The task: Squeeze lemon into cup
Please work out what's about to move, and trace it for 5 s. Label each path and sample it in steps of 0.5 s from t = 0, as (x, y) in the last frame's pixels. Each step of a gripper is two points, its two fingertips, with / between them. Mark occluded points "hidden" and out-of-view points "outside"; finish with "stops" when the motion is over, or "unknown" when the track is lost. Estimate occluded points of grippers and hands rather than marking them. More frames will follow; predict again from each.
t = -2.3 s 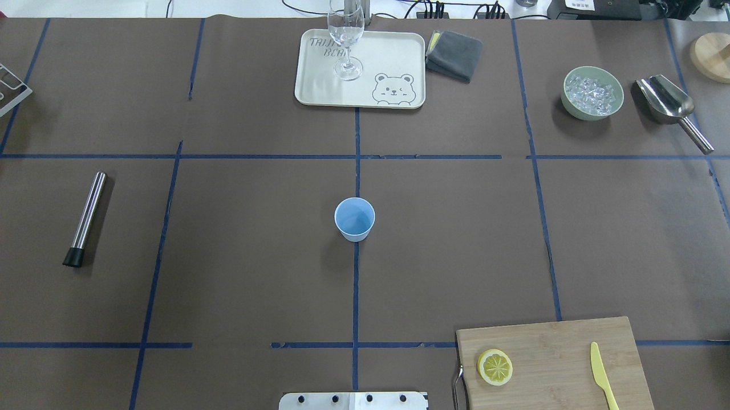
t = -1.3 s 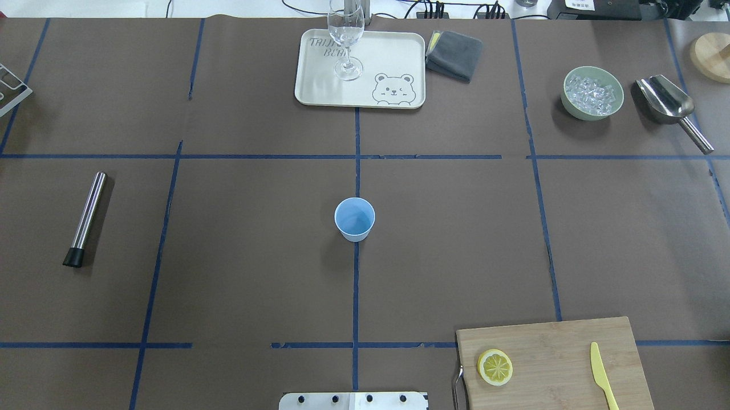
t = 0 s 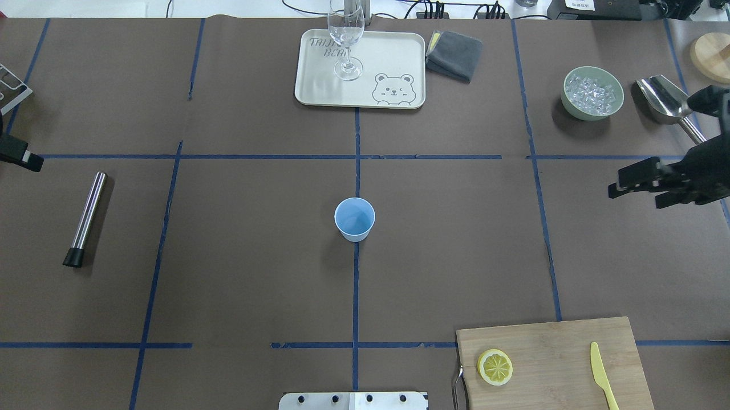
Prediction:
robot's right gripper: (608, 196)/(653, 205) (513, 268)/(558, 278) (479, 316)/(525, 319) (465, 338)/(512, 339) (466, 350)/(513, 351) (468, 356)/(514, 356) (470, 359)/(516, 359) (471, 361)/(517, 361) (476, 359)/(508, 360) (478, 361)/(510, 361) (481, 351)/(513, 352)

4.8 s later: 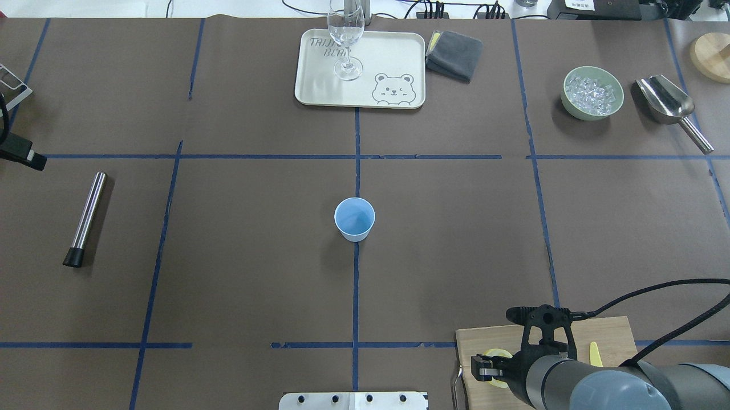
lemon slice: (497, 368) (490, 336) (445, 298) (388, 256) (354, 216) (353, 212) (353, 208) (353, 215) (355, 224) stops
lemon slice: (494, 366) (480, 350) (479, 348) (479, 348) hidden hidden (479, 348) stops
robot's left gripper: outside/(41, 164) outside/(41, 165) outside/(41, 165) outside/(41, 165) outside/(41, 164) outside/(41, 164) outside/(41, 164) outside/(41, 164) outside/(41, 164) (8, 168)/(53, 172) (35, 191)/(79, 196)
robot's right gripper: (481, 359)/(512, 360) (477, 330)/(502, 333) (434, 289)/(459, 294) (372, 243)/(398, 250) (346, 204)/(365, 210) (345, 194)/(364, 200) (347, 195)/(363, 200) (341, 192)/(370, 201) (335, 190)/(375, 202) (352, 185)/(398, 199) (444, 196)/(496, 198)

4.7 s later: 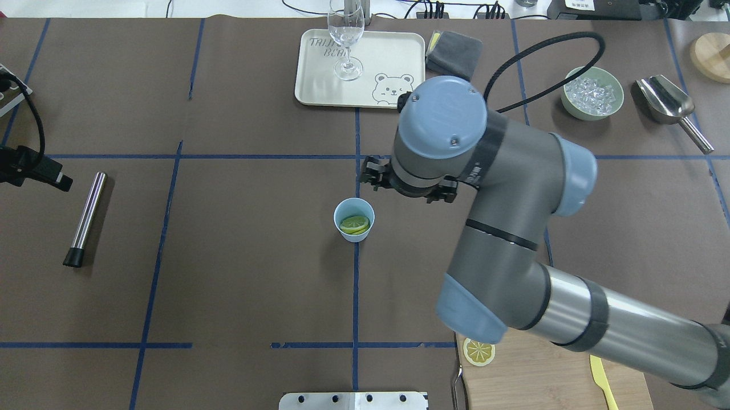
steel muddler with black tip: (86, 220) (86, 220) (86, 220) (86, 220) (86, 220) (86, 220) (84, 220) (88, 203) (107, 141) (180, 120) (262, 109)
robot's left gripper: (22, 179)/(65, 184) (40, 187)/(83, 192) (58, 168)/(101, 173) (62, 168)/(103, 174) (66, 177)/(106, 182) (73, 185)/(111, 190) (87, 189)/(104, 192) (95, 171)/(107, 174) (98, 99)/(113, 105) (202, 94)/(217, 101) (257, 72)/(272, 78)
robot's right gripper: (379, 188)/(427, 198) (475, 194)/(529, 194) (581, 175)/(636, 170) (659, 154)/(711, 148) (665, 152)/(717, 146) (666, 150)/(718, 145) (666, 149)/(718, 144) (671, 146)/(723, 141) (683, 154)/outside (702, 159)/outside outside

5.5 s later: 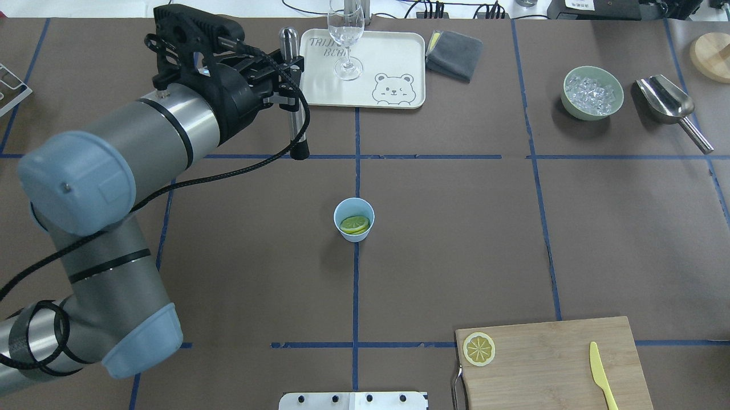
steel muddler with black tip: (294, 95) (309, 115) (323, 136) (337, 156) (348, 171) (349, 178) (350, 192) (353, 186) (353, 168) (335, 143) (292, 144)
robot's left gripper: (285, 57)/(301, 63) (312, 77)/(328, 82) (319, 114)/(334, 118) (328, 134)/(343, 139) (338, 145)/(353, 150) (339, 156)/(353, 161) (341, 169)/(354, 174) (346, 164)/(360, 169) (347, 142)/(362, 149) (330, 104)/(345, 113) (290, 107)/(302, 116)

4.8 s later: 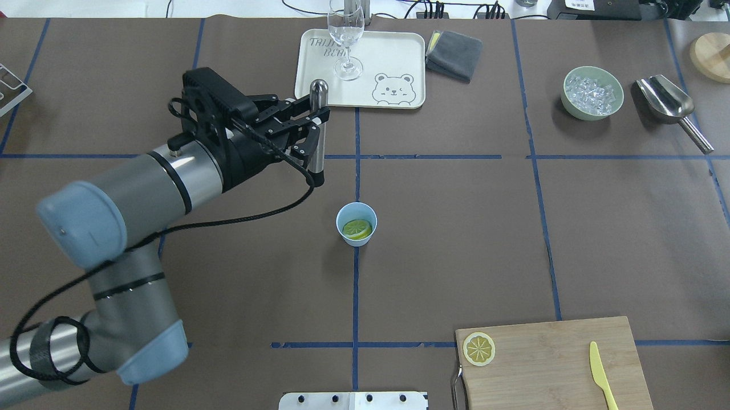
steel muddler with black tip: (317, 133) (246, 164) (191, 183) (153, 200) (127, 219) (118, 225) stops
robot's left gripper: (306, 102)/(319, 112) (250, 120)/(261, 126) (187, 143)/(201, 145) (139, 172)/(155, 174) (125, 190)/(140, 193) (114, 196)/(129, 199) (112, 195)/(126, 197) (116, 195)/(130, 197) (106, 191)/(140, 197) (92, 161)/(140, 169) (44, 107)/(101, 116)

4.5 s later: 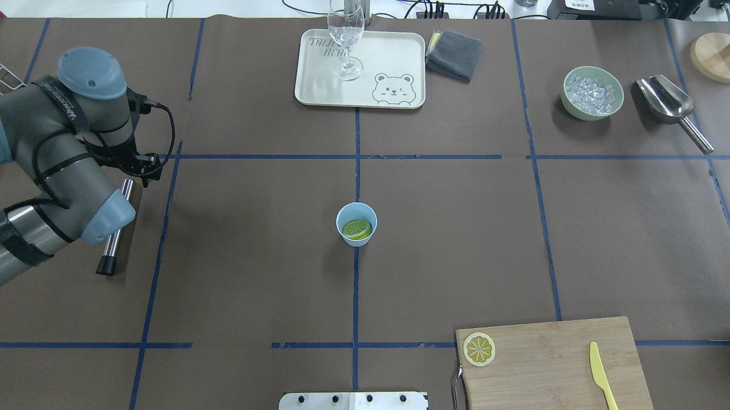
robot's left gripper: (90, 158)/(139, 166) (39, 103)/(97, 112) outside outside outside outside outside outside stops

